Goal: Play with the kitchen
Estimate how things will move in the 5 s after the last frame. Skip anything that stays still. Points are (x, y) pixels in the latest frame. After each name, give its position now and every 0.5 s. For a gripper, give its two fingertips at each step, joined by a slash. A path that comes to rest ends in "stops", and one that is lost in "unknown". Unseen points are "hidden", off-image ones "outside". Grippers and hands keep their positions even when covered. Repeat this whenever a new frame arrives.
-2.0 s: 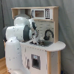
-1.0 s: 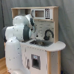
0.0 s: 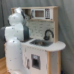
white robot gripper: (26, 33)/(28, 31) (20, 32)/(22, 30) (14, 32)/(16, 30) (7, 33)/(10, 31) outside outside outside outside outside outside outside

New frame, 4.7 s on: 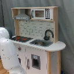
white robot gripper: outside outside outside outside outside outside outside (7, 60)/(6, 57) (9, 60)/(8, 57) (10, 58)/(9, 55) (11, 56)/(10, 53)

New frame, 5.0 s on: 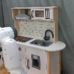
white robot gripper: (11, 56)/(10, 53) (13, 53)/(11, 51) (15, 51)/(13, 50) (18, 50)/(14, 49) (19, 50)/(16, 48) (20, 50)/(17, 48) (21, 49)/(17, 48) (21, 49)/(17, 48) (21, 49)/(17, 48) (20, 49)/(18, 48) (20, 49)/(18, 48)

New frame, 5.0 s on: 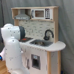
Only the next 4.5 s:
white robot gripper: (20, 49)/(18, 48) (20, 49)/(18, 48) (20, 49)/(18, 48) (19, 50)/(19, 48) (19, 50)/(19, 47) (19, 50)/(19, 47) (19, 51)/(19, 47) (19, 51)/(19, 47) (18, 51)/(17, 47) (16, 50)/(16, 46)

